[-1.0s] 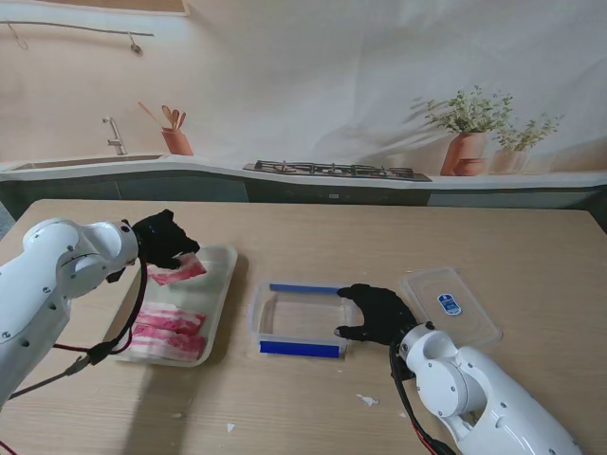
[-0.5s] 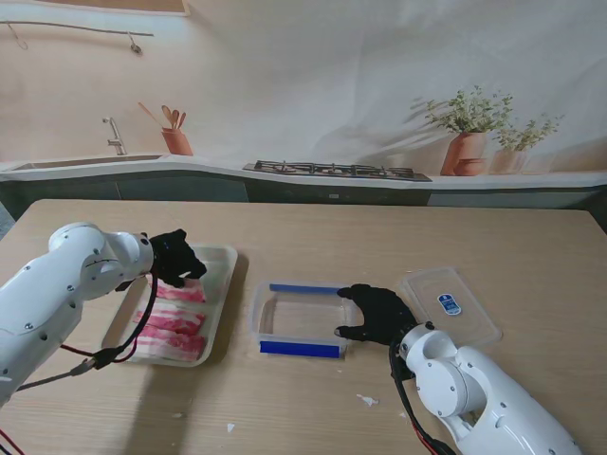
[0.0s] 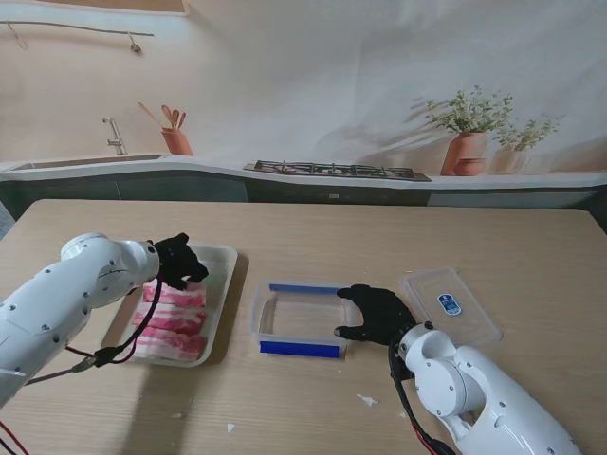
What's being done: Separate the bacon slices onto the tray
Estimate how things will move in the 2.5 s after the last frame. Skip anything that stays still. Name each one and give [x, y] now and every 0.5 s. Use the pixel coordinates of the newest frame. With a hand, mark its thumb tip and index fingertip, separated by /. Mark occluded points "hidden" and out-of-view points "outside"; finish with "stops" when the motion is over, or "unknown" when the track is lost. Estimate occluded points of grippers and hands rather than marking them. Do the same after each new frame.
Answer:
left black-gloved robot hand: [183, 286]/[205, 275] [183, 284]/[206, 261] [198, 274]/[216, 240] [223, 257]/[231, 215] [249, 264]/[252, 219] [264, 276]/[263, 231]
right black-gloved robot hand: [337, 332]/[339, 292] [337, 332]/[339, 292] [336, 331]/[338, 291] [336, 331]/[338, 290] [334, 329]/[330, 289] [335, 314]/[335, 274]

